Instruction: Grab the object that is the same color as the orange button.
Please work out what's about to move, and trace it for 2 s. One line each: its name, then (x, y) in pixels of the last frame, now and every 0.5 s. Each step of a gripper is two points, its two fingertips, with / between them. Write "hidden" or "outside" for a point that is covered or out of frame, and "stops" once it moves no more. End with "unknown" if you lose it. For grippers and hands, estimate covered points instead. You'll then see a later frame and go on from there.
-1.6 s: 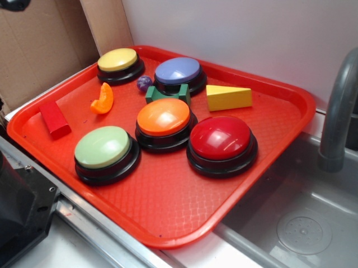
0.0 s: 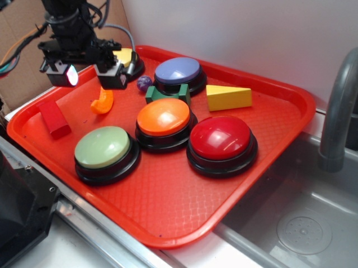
orange toy fruit slice: (103, 99) (103, 99) (103, 99) (100, 100) (88, 85)
robot's right gripper: (73, 85)/(113, 85) (78, 100)/(115, 97) (90, 114)/(125, 111) (96, 114)/(117, 111) (88, 100)/(106, 100)

